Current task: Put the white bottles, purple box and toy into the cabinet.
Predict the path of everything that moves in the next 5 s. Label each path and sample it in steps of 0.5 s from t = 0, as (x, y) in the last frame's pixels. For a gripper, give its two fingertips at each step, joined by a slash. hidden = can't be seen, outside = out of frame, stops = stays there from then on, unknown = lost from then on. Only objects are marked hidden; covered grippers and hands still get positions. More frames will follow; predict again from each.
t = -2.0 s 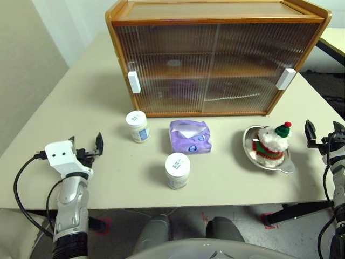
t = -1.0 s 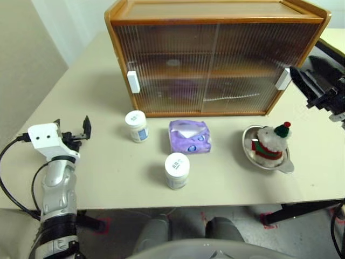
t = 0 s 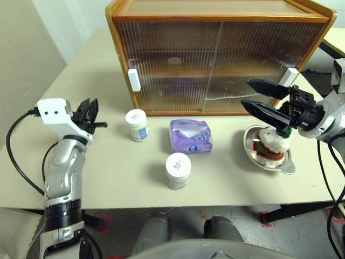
ribbed glass sliding door: (169, 65) (169, 65) (170, 65) (171, 65) (188, 65) (218, 64) (227, 64) (232, 64) (234, 64) (237, 64) (240, 65)
left gripper: (89, 98)/(96, 98) (108, 89)/(111, 89) (121, 80)/(123, 81) (129, 76)/(132, 77) (147, 79)/(149, 80) (176, 73)/(178, 75) (185, 77)/(187, 79) (167, 79)/(175, 84) (141, 81)/(156, 90) (113, 96)/(133, 108) (117, 117)/(135, 129)
right gripper: (241, 102)/(247, 81) (243, 98)/(248, 78) (244, 96)/(249, 76) (244, 94)/(250, 75) (244, 93)/(251, 74) (251, 90)/(258, 71) (252, 90)/(259, 72) (250, 90)/(257, 71) (248, 88)/(255, 70) (246, 85)/(253, 68) (246, 86)/(252, 68)

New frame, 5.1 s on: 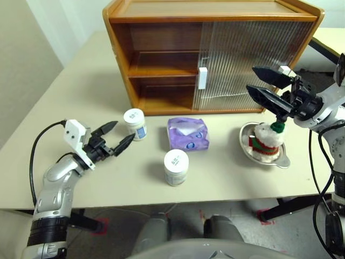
white bottle with blue label: (136, 125) (135, 125) (136, 126) (140, 120) (148, 110) (154, 101) (151, 96) (157, 91) stops
left gripper: (118, 121)/(135, 133) (123, 122)/(139, 135) (129, 121)/(144, 130) (135, 114)/(149, 122) (142, 105)/(157, 111) (148, 98)/(163, 101) (144, 94)/(160, 96) (149, 89)/(164, 91) (149, 89)/(169, 91) (146, 92)/(162, 94) (143, 97)/(153, 97)
right gripper: (246, 86)/(252, 68) (247, 85)/(254, 66) (248, 85)/(255, 66) (249, 85)/(255, 66) (249, 85)/(255, 66) (248, 86)/(255, 67) (250, 86)/(257, 67) (251, 84)/(259, 66) stops

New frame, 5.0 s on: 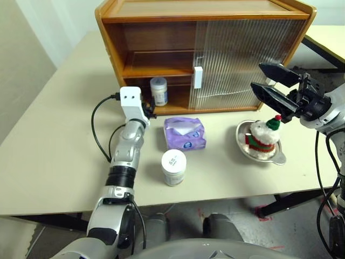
ribbed glass sliding door: (236, 63) (236, 63) (236, 63) (235, 63) (230, 62) (230, 62) (228, 62) (225, 62) (227, 63) (230, 63) (233, 63)
white bottle with blue label: (159, 91) (159, 91) (160, 91) (161, 91) (168, 90) (171, 90) (173, 89) (174, 89) (175, 90) (178, 89) (180, 89)
left gripper: (143, 97)/(153, 97) (146, 94)/(151, 95) (146, 91)/(150, 92) (148, 89)/(150, 89) (156, 88)/(158, 88) (160, 86)/(162, 86) (159, 85)/(161, 85) (156, 84)/(158, 84) (145, 92)/(153, 99) (138, 113)/(147, 134) (143, 145)/(142, 173)

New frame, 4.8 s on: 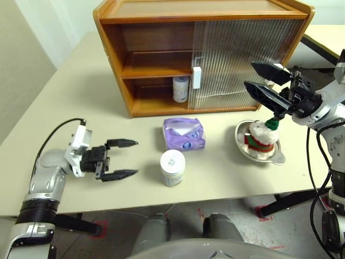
white bottle with blue label: (172, 168) (171, 168) (170, 168) (169, 168) (168, 165) (147, 123) (137, 105) (143, 100) (144, 94) (144, 91) (145, 91)
left gripper: (138, 143)/(138, 171) (150, 147)/(149, 177) (162, 152)/(160, 182) (170, 155)/(168, 185) (167, 153)/(166, 181) (143, 118)/(152, 135) (132, 103)/(146, 112) (137, 100)/(152, 104) (137, 94)/(153, 96) (137, 89)/(153, 90) (138, 88)/(155, 90)
right gripper: (244, 82)/(251, 63) (247, 82)/(254, 63) (249, 82)/(257, 63) (251, 83)/(259, 64) (251, 84)/(259, 65) (247, 86)/(254, 67) stops

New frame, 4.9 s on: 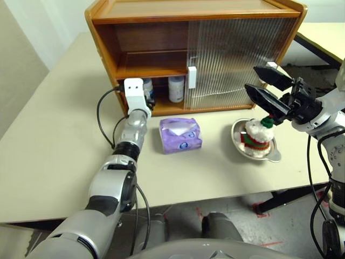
purple tissue pack: (181, 135) (181, 135) (180, 135) (180, 135) (179, 135) (179, 135) (178, 135) (175, 133) (174, 125) (164, 89) (143, 50)
left gripper: (139, 89)/(154, 90) (137, 88)/(157, 89) (139, 88)/(161, 91) (145, 87)/(165, 94) (155, 98)/(170, 112) (164, 119)/(173, 138) (169, 134)/(174, 152) (170, 139)/(172, 147) (169, 133)/(170, 135) (159, 96)/(160, 98) (146, 53)/(147, 55)
right gripper: (245, 85)/(253, 67) (244, 84)/(253, 66) (241, 83)/(250, 64) (238, 82)/(246, 63) (237, 82)/(245, 62) (237, 82)/(245, 62) (238, 82)/(245, 63) (238, 81)/(246, 63) (238, 81)/(246, 62) stops

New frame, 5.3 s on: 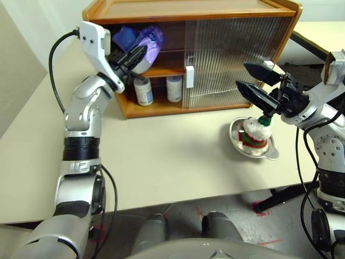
ribbed glass sliding door: (226, 61) (224, 61) (225, 61) (225, 62) (225, 62) (224, 62) (224, 62) (223, 62) (214, 62) (206, 63) (194, 64)
white bottle with blue label: (143, 91) (142, 92) (143, 92) (143, 92) (143, 92) (143, 92) (143, 92) (142, 92) (139, 93) (137, 93) (135, 93)
purple tissue pack: (138, 50) (133, 50) (134, 50) (135, 50) (135, 50) (134, 50) (134, 50) (133, 51) (130, 52) (127, 53) (125, 53)
left gripper: (145, 45)/(147, 47) (143, 51)/(147, 52) (131, 48)/(153, 50) (125, 49)/(150, 51) (128, 60)/(134, 61) (133, 55)/(136, 55) (152, 56)/(155, 57) (216, 71)/(219, 73) (200, 73)/(202, 74) (183, 75)/(186, 75) (168, 74)/(171, 75)

